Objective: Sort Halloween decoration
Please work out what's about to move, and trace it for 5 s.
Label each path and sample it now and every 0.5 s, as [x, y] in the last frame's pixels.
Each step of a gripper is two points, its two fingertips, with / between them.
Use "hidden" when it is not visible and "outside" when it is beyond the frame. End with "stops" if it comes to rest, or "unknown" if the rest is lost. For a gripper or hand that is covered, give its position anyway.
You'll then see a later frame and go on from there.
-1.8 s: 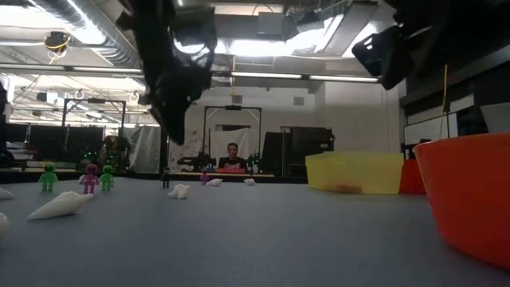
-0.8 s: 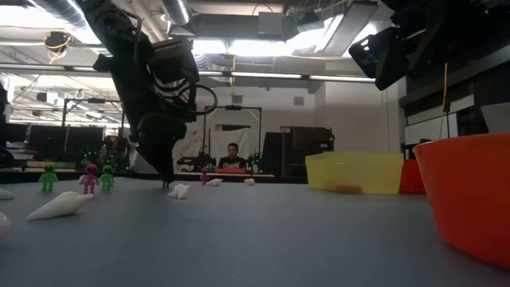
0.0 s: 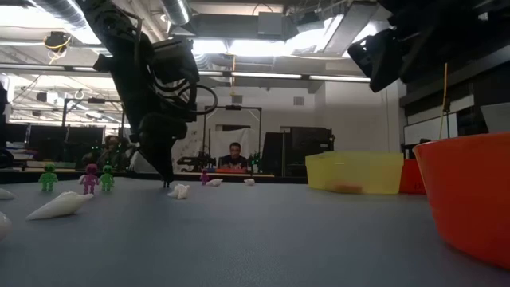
black toy figure: [166, 178] [207, 130] [249, 82] [290, 34] [288, 14] [279, 6] [277, 6] [277, 6] [277, 6] [277, 6] [245, 38]
robot's left gripper: [170, 180]/[171, 181] [208, 162]/[209, 162] [273, 79]/[274, 76] [284, 40]/[284, 36] [286, 14]/[287, 10] [286, 6]/[286, 3] [286, 5]/[286, 1] [286, 3]/outside [286, 3]/outside [286, 4]/outside [286, 20]/[287, 0]
robot's right gripper: [400, 82]/[373, 90] [387, 87]/[364, 93] [314, 58]/[311, 59] [296, 22]/[296, 22] [292, 7]/[293, 8] [290, 2]/[292, 1] [291, 3]/[293, 1] [285, 8]/[288, 4] [284, 6]/[286, 4] [285, 6]/[285, 6] [288, 24]/[288, 24]

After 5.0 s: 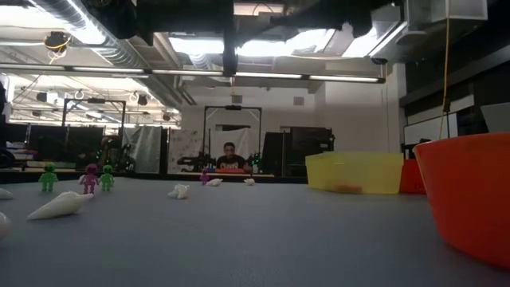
black toy figure: [245, 38] [321, 96] [364, 122] [398, 143] hidden hidden hidden hidden hidden hidden hidden
robot's left gripper: [286, 20]/[287, 0] [282, 52]/[286, 31] [279, 63]/[284, 42] [279, 63]/[284, 42] [279, 63]/[284, 42] [279, 63]/[284, 42] [279, 62]/[283, 43] [265, 88]/[265, 73] [234, 121]/[226, 115] [201, 160]/[194, 155] [198, 162]/[191, 158]
robot's right gripper: [288, 24]/[288, 24] [327, 98]/[327, 97] [369, 137]/[369, 136] [403, 144]/[402, 143] [406, 148]/[406, 147] [409, 151]/[405, 146] [409, 151]/[405, 145] [406, 151]/[402, 145] [405, 155]/[401, 150] stops

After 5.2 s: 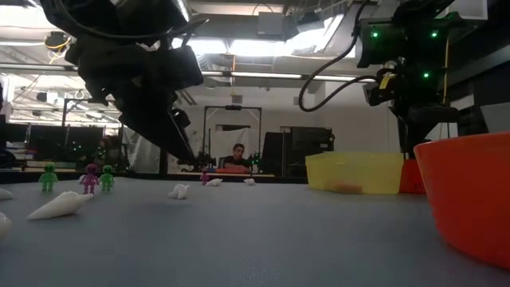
purple toy figure: [90, 179] [90, 179] [90, 179] [90, 179] [90, 179] [90, 179] [90, 179] [90, 179] [129, 157] [194, 120] [259, 82]
robot's left gripper: [196, 164]/[190, 159] [178, 177]/[173, 171] [153, 175]/[149, 168] [114, 158]/[110, 154] [107, 157]/[100, 157] [105, 168]/[99, 170] [101, 179]/[95, 182] [98, 180]/[96, 181] [95, 181]/[94, 181] [152, 140]/[152, 140] [263, 75]/[264, 74]
robot's right gripper: [406, 155]/[401, 150] [404, 155]/[400, 150] [398, 154]/[395, 150] [398, 154]/[395, 150] [398, 154]/[395, 150] [398, 154]/[395, 150] [398, 154]/[395, 150] [398, 154]/[395, 150] [398, 154]/[395, 150] [404, 145]/[400, 140] [409, 127]/[404, 124]

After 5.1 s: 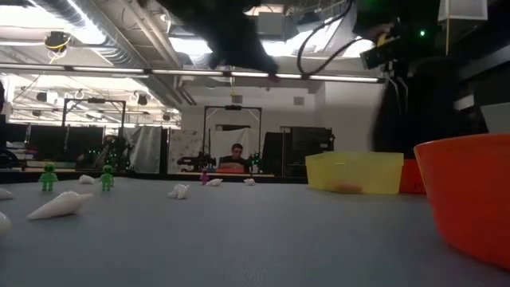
purple toy figure: [272, 75] [319, 100] [339, 125] hidden hidden hidden hidden hidden hidden hidden hidden
robot's left gripper: [275, 72]/[276, 71] [319, 96]/[320, 95] [338, 120]/[340, 120] [341, 126]/[347, 125] [338, 131]/[349, 129] [337, 127]/[348, 125] [308, 108]/[317, 106] [262, 30]/[266, 16] [198, 21]/[200, 4] [106, 110]/[102, 101] [86, 164]/[90, 165]
robot's right gripper: [408, 121]/[403, 118] [388, 84]/[385, 83] [369, 71]/[367, 72] [366, 70]/[364, 71] [366, 70]/[364, 71] [366, 70]/[365, 71] [365, 70]/[364, 71] [314, 60]/[314, 61] [265, 80]/[265, 80] [259, 119]/[259, 118] [253, 125]/[252, 124]

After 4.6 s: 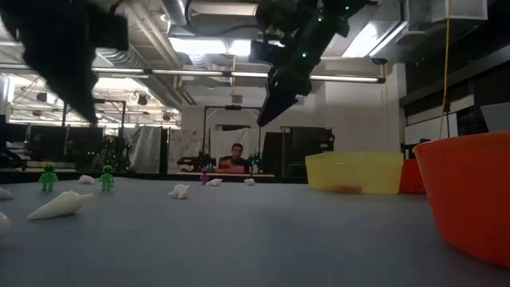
green toy figure: [107, 178] [107, 178] [107, 178] [107, 178] [105, 178] [105, 178] [159, 130] [197, 89] [209, 58] [214, 46] [214, 46]
robot's left gripper: [97, 128]/[95, 123] [88, 168]/[91, 170] [101, 176]/[106, 177] [112, 177]/[117, 178] [111, 180]/[113, 180] [112, 180]/[113, 180] [157, 153]/[158, 152] [215, 64]/[215, 61] [219, 46]/[219, 42] stops
robot's right gripper: [259, 124]/[259, 123] [252, 124]/[251, 123] [248, 122]/[248, 121] [249, 122]/[248, 121] [249, 122]/[248, 121] [252, 124]/[251, 123] [262, 115]/[261, 115] [228, 74]/[227, 77] [214, 52]/[214, 57] stops

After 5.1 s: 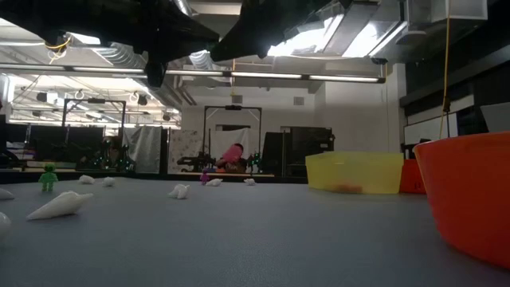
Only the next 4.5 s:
green toy figure: [214, 46] [241, 80] [329, 120] [414, 123] [482, 133] [484, 136] hidden hidden hidden hidden
robot's left gripper: [219, 44]/[219, 41] [218, 52]/[219, 35] [217, 53]/[218, 36] [217, 53]/[219, 36] [217, 54]/[218, 37] [215, 61]/[216, 45] [215, 61]/[216, 45] [215, 61]/[217, 45] [215, 62]/[217, 46] [200, 72]/[200, 57]
robot's right gripper: [214, 54]/[214, 55] [244, 88]/[244, 89] [335, 131]/[335, 131] [432, 127]/[431, 128] [499, 142]/[497, 142] [504, 145]/[496, 145] outside/[481, 145] outside/[479, 145] stops

